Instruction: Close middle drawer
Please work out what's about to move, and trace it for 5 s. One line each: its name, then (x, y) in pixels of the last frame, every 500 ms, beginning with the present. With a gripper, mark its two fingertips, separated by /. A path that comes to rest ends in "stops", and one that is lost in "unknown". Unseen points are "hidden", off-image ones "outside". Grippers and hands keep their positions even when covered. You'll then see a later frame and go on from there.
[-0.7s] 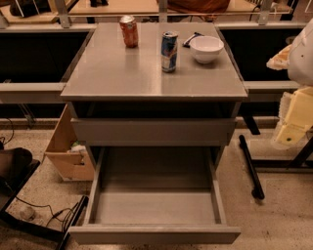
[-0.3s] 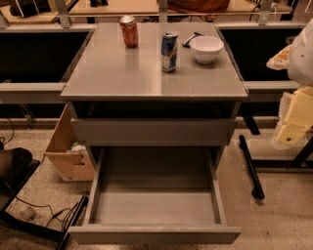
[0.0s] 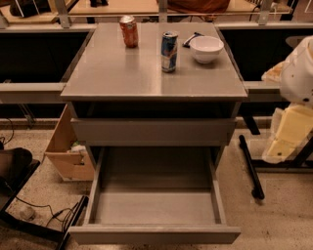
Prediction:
grey drawer: (155, 196) (155, 196) (155, 196) (155, 196) (155, 196) (155, 196) (155, 196) (155, 196) (155, 194) (155, 189) (155, 183)
robot gripper: (263, 78)/(266, 159) (241, 130)/(237, 180) (223, 179)/(218, 209) (212, 216)/(206, 236) (210, 223)/(204, 241) (201, 232)/(195, 247) (195, 237)/(189, 248) (189, 239)/(183, 248) (185, 237)/(178, 248) (180, 231)/(171, 246) (176, 222)/(167, 235)

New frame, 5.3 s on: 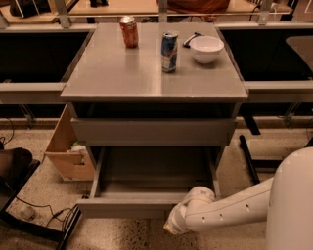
grey drawer: (155, 179) (155, 169) (155, 165) (155, 162) (156, 158) (155, 155) (155, 153) (155, 151) stops
robot gripper: (173, 215)/(165, 228) (170, 197)/(163, 207) (171, 191)/(164, 200) (171, 187)/(165, 196) (171, 182)/(165, 191) (170, 178)/(165, 187) (170, 175)/(165, 183) (170, 174)/(165, 182) (170, 173)/(163, 183) (172, 170)/(158, 195) (172, 170)/(159, 194)

